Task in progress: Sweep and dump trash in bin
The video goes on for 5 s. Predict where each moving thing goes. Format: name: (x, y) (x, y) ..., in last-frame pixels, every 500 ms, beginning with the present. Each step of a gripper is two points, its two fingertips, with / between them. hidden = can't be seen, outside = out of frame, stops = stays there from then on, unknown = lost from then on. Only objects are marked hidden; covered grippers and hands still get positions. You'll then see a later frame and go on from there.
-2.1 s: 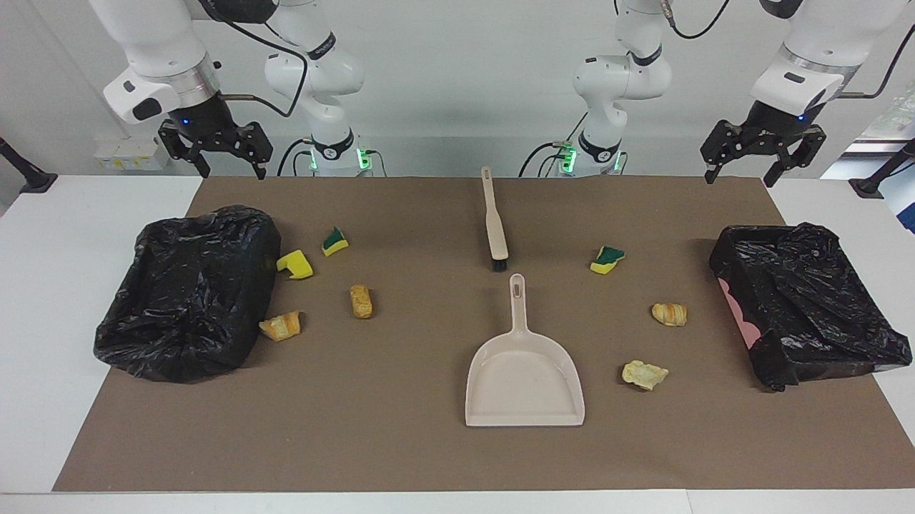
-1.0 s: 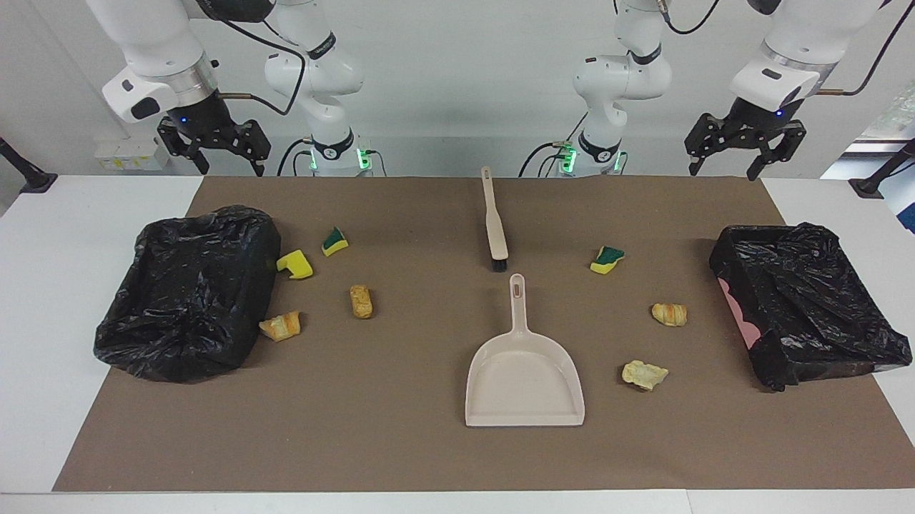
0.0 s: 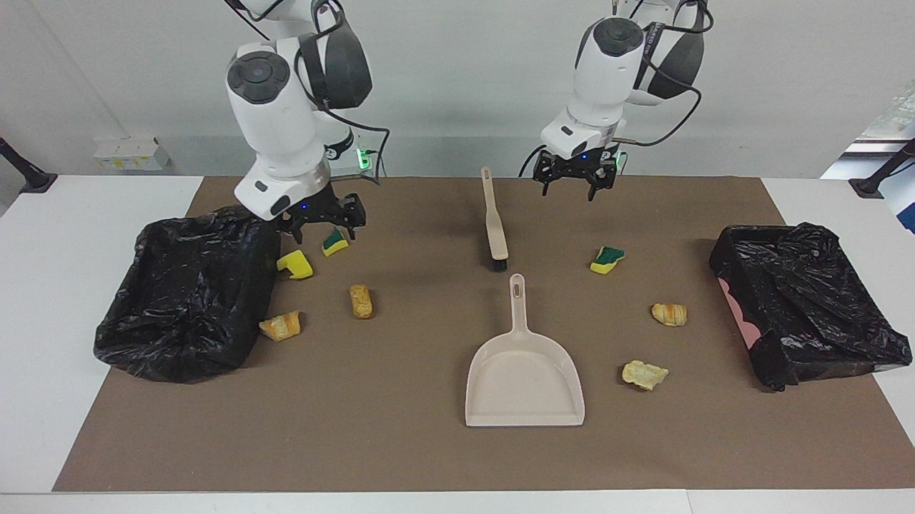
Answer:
beige dustpan: (523, 371) (523, 371) (524, 372) (524, 372) (522, 373) (505, 377) (489, 379) (492, 347) (494, 308) (486, 287) (482, 280)
beige hand brush: (493, 223) (493, 223) hidden hidden hidden hidden (587, 258) (659, 301) (686, 354) (675, 357) (646, 333)
pale yellow bread chunk: (645, 374) (645, 374) (645, 374) (645, 374) (645, 374) (645, 374) (645, 374) (645, 374) (644, 374) (642, 373) (616, 344)
robot's left gripper: (547, 194)/(589, 198) (497, 191)/(534, 196) (473, 188)/(507, 191) (474, 190)/(499, 192) (483, 193)/(492, 193) (510, 197)/(520, 196) (576, 219)/(587, 219) (648, 253)/(660, 253) (682, 308)/(695, 311) (693, 316)/(706, 322) (675, 296)/(685, 304)
robot's right gripper: (301, 239)/(350, 236) (392, 260)/(438, 255) (471, 278)/(514, 277) (491, 302)/(532, 301) (502, 306)/(521, 305) (489, 313)/(504, 313) (453, 304)/(468, 300) (434, 294)/(445, 285) (429, 283)/(434, 271) (427, 282)/(427, 270) (422, 277)/(422, 266)

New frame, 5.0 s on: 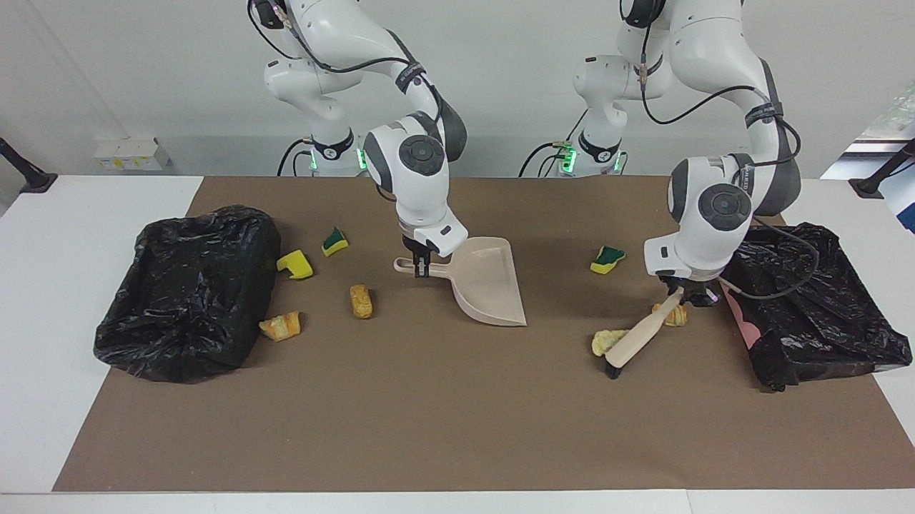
beige hand brush: (643, 331) (623, 296) (664, 290) (703, 294) (684, 293) (621, 288) (555, 275) (525, 257) (564, 242) (621, 228) (622, 228)
striped croissant piece: (669, 314) (669, 314) (669, 314) (669, 314) (657, 313) (600, 307) (533, 296) (497, 287) (501, 285) stops
pale yellow bread chunk: (613, 341) (582, 307) (583, 307) (583, 307) (583, 307) (561, 306) (523, 307) (499, 308) (503, 306) (509, 302) (509, 301)
robot's left gripper: (672, 293)/(682, 301) (645, 260)/(654, 267) (686, 244)/(699, 249) (688, 250)/(700, 250) (671, 254)/(682, 252) (606, 251)/(617, 251) (541, 233)/(551, 235) (506, 220)/(516, 220) (545, 200)/(555, 197) (595, 192)/(604, 187) (592, 200)/(599, 194)

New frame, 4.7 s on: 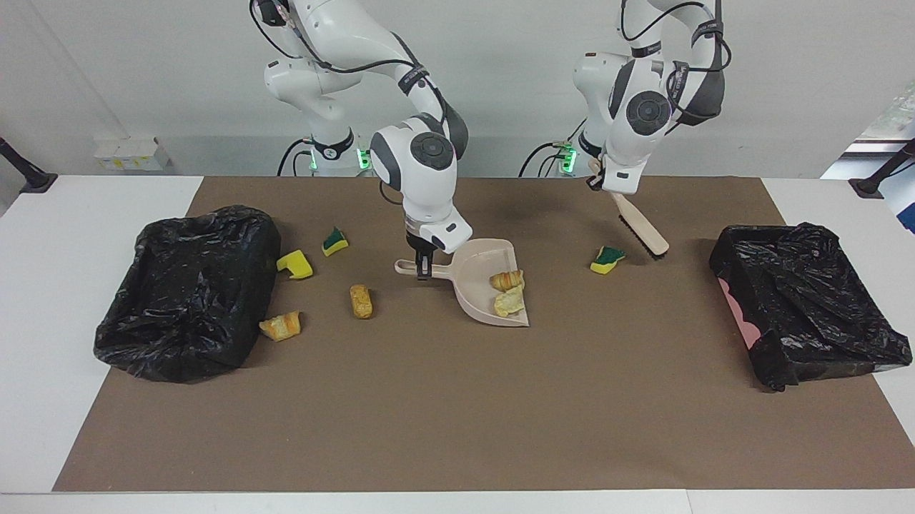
beige dustpan: (483, 280) (483, 280) (486, 280) (486, 281) (484, 281) (473, 287) (443, 289) (380, 289) (304, 285) (219, 269) (143, 261)
beige hand brush: (635, 221) (610, 235) (578, 261) (532, 265) (521, 259) (535, 250) (528, 234) (508, 213) stops
green and yellow sponge: (608, 260) (599, 263) (564, 280) (515, 282) (502, 273) (494, 276) (468, 276) (407, 274) (336, 269) (251, 257) (181, 253)
striped croissant piece: (506, 280) (506, 280) (510, 280) (480, 282) (474, 278) (462, 282) (432, 284) (369, 283) (295, 277) (209, 261) (138, 251)
pale yellow bread chunk: (509, 301) (509, 301) (511, 301) (508, 304) (505, 305) (494, 312) (466, 314) (401, 316) (321, 312) (228, 296) (156, 290)
robot's left gripper: (601, 188)/(610, 182) (577, 213)/(584, 207) (543, 241)/(551, 236) (506, 233)/(515, 230) (494, 224)/(504, 222) (521, 211)/(531, 209) (515, 201)/(525, 200) (493, 178)/(503, 177) (490, 176)/(499, 175) (492, 178)/(501, 177) (494, 186)/(515, 184)
robot's right gripper: (422, 279)/(422, 268) (422, 278)/(422, 267) (424, 279)/(424, 268) (425, 279)/(426, 268) (423, 279)/(424, 268) (413, 284)/(414, 273) (380, 287)/(382, 275) (306, 287)/(309, 274) (223, 280)/(228, 267) (125, 258)/(133, 245) (35, 236)/(45, 223)

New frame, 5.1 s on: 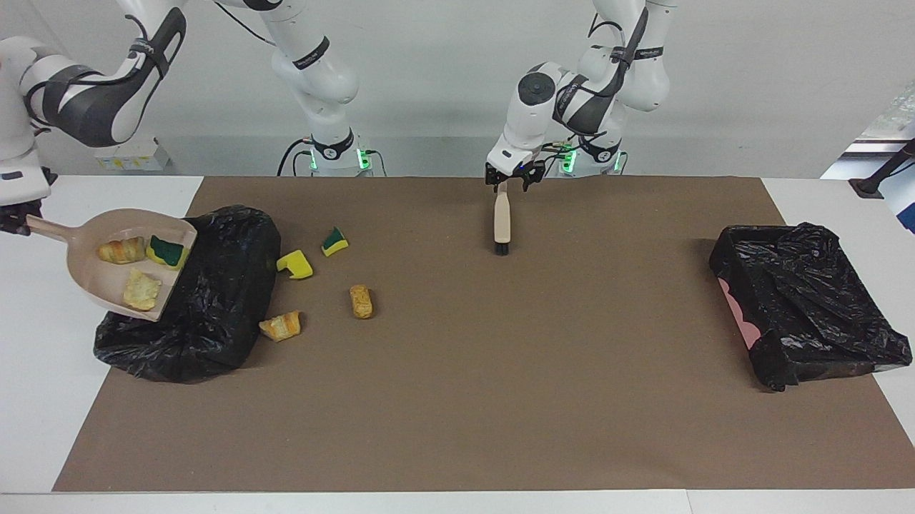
beige dustpan: (126, 260) (105, 245) (90, 232) (154, 241) (241, 266) (325, 300) (383, 319) (440, 328) (477, 339) (505, 351) (505, 351)
green and yellow sponge: (166, 253) (176, 259) (186, 266) hidden (184, 266) stops
striped croissant piece: (123, 250) (144, 262) (163, 273) hidden (163, 273) stops
pale yellow bread chunk: (142, 290) (147, 309) (152, 327) stops
robot's left gripper: (495, 192)/(521, 190) (521, 214)/(559, 215) (601, 190)/(648, 196) (690, 159)/(744, 164) (723, 160)/(781, 164) (729, 155)/(787, 162) stops
robot's right gripper: (22, 231)/(32, 219) (21, 225)/(31, 212) outside (54, 202)/(64, 189) (154, 230)/(164, 218) (258, 253)/(270, 243) (340, 256)/(353, 250) (419, 259)/(433, 257) (480, 277)/(493, 277) (488, 290)/(515, 289) (481, 271)/(521, 269)

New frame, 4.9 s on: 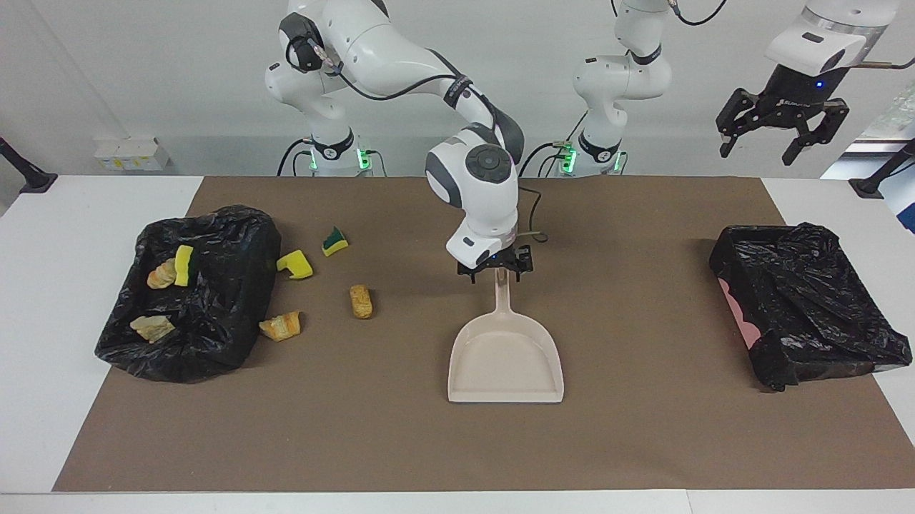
beige dustpan: (505, 351) (505, 351) (505, 351) (505, 351) (505, 351) (505, 351) (505, 351) (504, 351) (501, 353) (503, 354) (499, 331)
beige hand brush: hidden (502, 208) (502, 208) (502, 208) (502, 208) (495, 210) (474, 215) (409, 225) (344, 226) (309, 216) (321, 232)
robot's left gripper: (728, 154)/(786, 160) (728, 154)/(786, 160) (724, 156)/(783, 163) (663, 208)/(719, 218) (573, 262)/(621, 272) (496, 283)/(539, 289) (489, 286)/(529, 291) (485, 291)/(521, 295) (496, 296)/(509, 297) (512, 293)/(526, 297) (535, 280)/(546, 288)
robot's right gripper: (475, 280)/(516, 279) (492, 234)/(531, 234) (482, 199)/(517, 202) (482, 190)/(513, 193) (492, 184)/(509, 186) (494, 180)/(503, 181) (478, 186)/(487, 187) (422, 186)/(432, 189) (365, 185)/(373, 191) (335, 183)/(343, 189) (340, 199)/(349, 204)

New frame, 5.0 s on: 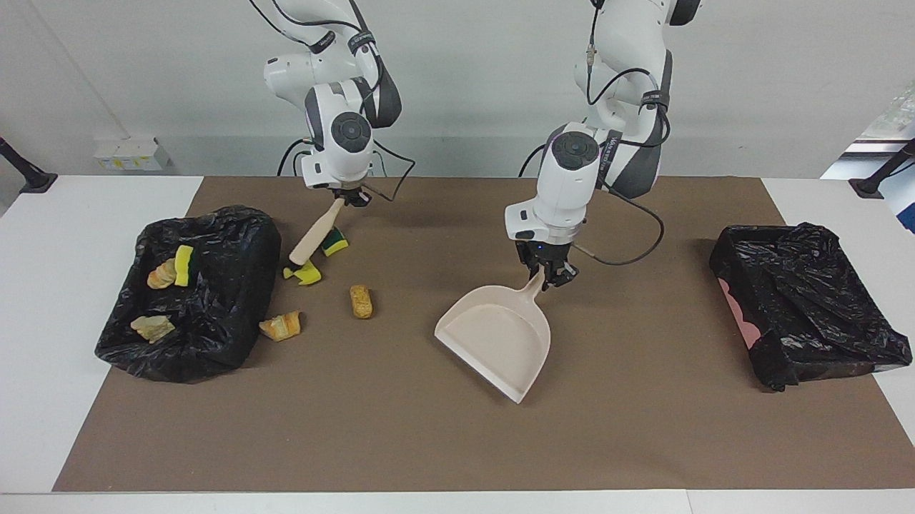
beige dustpan: (499, 333) (500, 315) (501, 300) (495, 289) (488, 284) (487, 285) (489, 287) (484, 276) (478, 267) stops
beige hand brush: (317, 231) (374, 246) (378, 255) (358, 270) (384, 278) (434, 269) (427, 267) (347, 285) (306, 298) (336, 298) (387, 291)
yellow sponge piece: (303, 271) (372, 286) (395, 286) (398, 284) (409, 282) (454, 270) (477, 263) (472, 253) (467, 245) stops
green and yellow sponge: (335, 241) (390, 258) stops
small brown bread roll: (362, 301) (377, 307) (382, 311) (385, 310) (404, 305) (456, 289) (491, 282) (490, 272) (484, 264) stops
orange-crusted bread piece: (280, 326) (280, 326) (280, 326) (280, 326) (280, 326) (280, 326) (280, 326) (280, 326) (279, 326) (299, 324) (335, 320)
robot's left gripper: (533, 280)/(545, 288) (545, 274)/(553, 283) (552, 265)/(558, 275) (543, 257)/(548, 268) (535, 256)/(539, 266) (542, 261)/(547, 271) (543, 261)/(547, 271) (538, 254)/(541, 264) (528, 245)/(532, 254) stops
robot's right gripper: (339, 197)/(347, 203) (388, 208)/(398, 212) (387, 212)/(397, 215) (355, 230)/(366, 231) (363, 242)/(374, 242) (424, 233)/(433, 231) (425, 219)/(435, 217) (336, 247)/(348, 247) (290, 250)/(302, 252) (332, 262)/(343, 263) (399, 247)/(409, 246)

